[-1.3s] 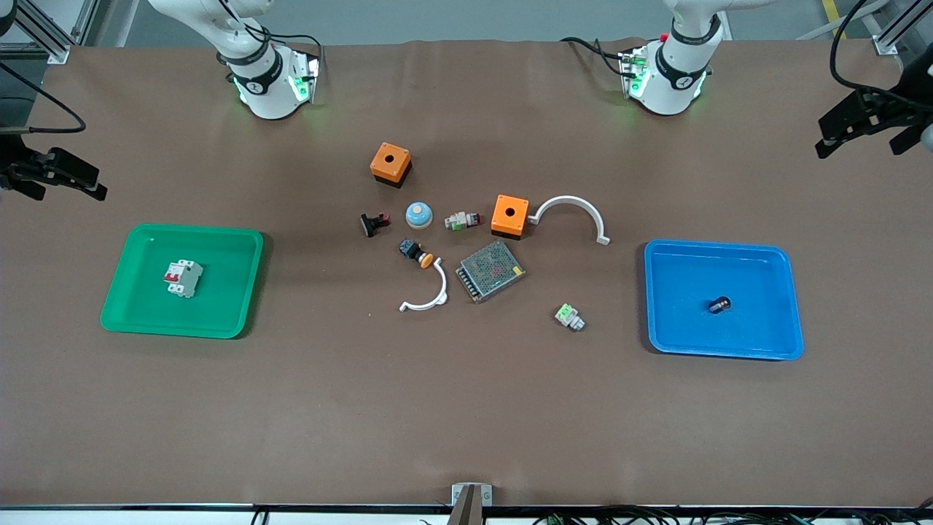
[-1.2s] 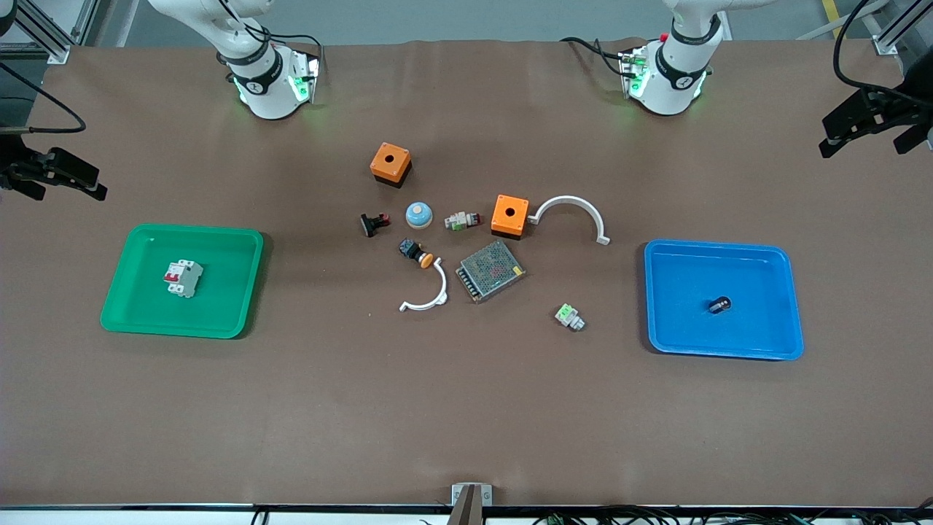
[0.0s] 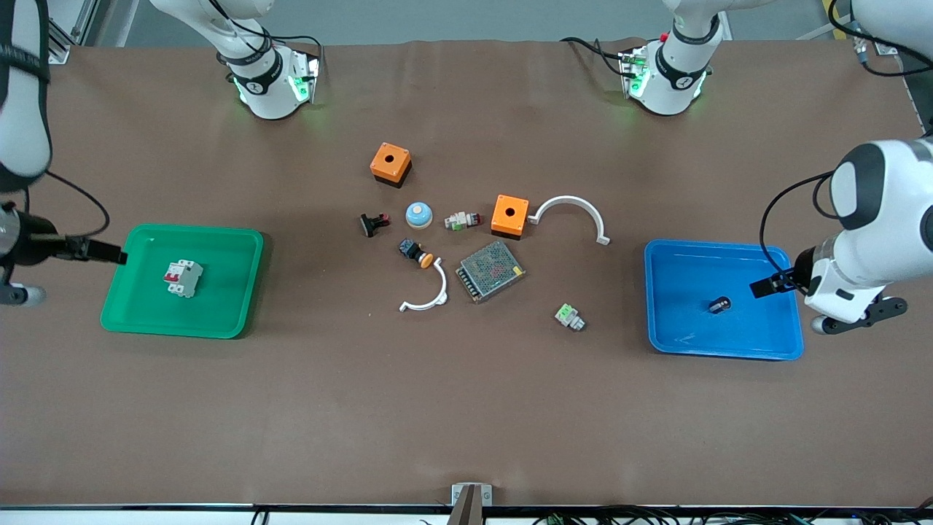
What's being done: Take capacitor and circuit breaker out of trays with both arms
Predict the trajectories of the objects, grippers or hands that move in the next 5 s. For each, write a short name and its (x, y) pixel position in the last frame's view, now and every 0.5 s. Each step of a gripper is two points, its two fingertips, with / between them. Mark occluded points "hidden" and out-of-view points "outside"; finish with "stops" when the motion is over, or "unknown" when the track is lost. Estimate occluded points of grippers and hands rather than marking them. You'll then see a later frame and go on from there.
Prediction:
white circuit breaker with red switches: (182, 277) (182, 277) (182, 277) (182, 277) (198, 280) (299, 288) (347, 287) (380, 286) stops
small black cylindrical capacitor: (719, 305) (719, 305) (719, 305) (719, 305) (728, 306) (643, 280) (577, 273) (563, 274) (564, 271) stops
robot's left gripper: (758, 290)/(802, 275) (734, 304)/(769, 290) (713, 315)/(742, 301) (710, 310)/(729, 301) (724, 308)/(737, 302) (646, 279)/(658, 271) (572, 272)/(583, 264) (563, 272)/(573, 264) (557, 281)/(576, 265) (600, 324)/(632, 298) (704, 322)/(755, 305)
robot's right gripper: (74, 253)/(122, 257) (112, 273)/(150, 281) (154, 274)/(189, 281) (175, 277)/(194, 280) (190, 279)/(206, 281) (294, 285)/(311, 285) (343, 285)/(359, 285) (373, 283)/(388, 284) (376, 284)/(392, 285) (358, 293)/(397, 296) (290, 312)/(333, 316)

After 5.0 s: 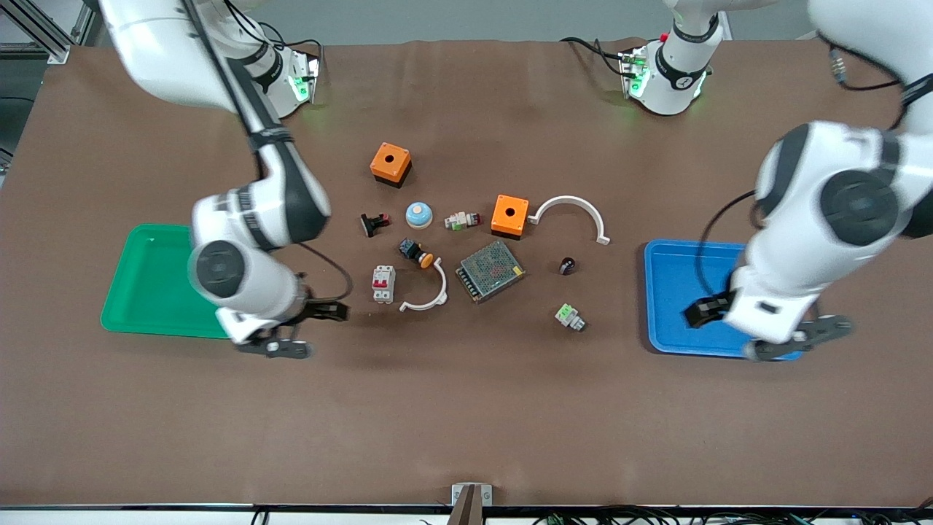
robot's left gripper: (695, 322)/(746, 305) (778, 258)/(846, 249) (801, 189)/(867, 184) (791, 176)/(857, 172) (781, 173)/(844, 170) (784, 174)/(847, 171) (800, 174)/(864, 170) (796, 179)/(860, 175) stops
robot's right gripper: (297, 312)/(339, 316) (156, 288)/(203, 288) (99, 279)/(147, 279) (94, 278)/(144, 278) (81, 259)/(132, 258) (78, 234)/(131, 232) (68, 216)/(123, 214) (71, 203)/(126, 200) (72, 200)/(126, 198) (70, 196)/(125, 193) (64, 197)/(119, 195)

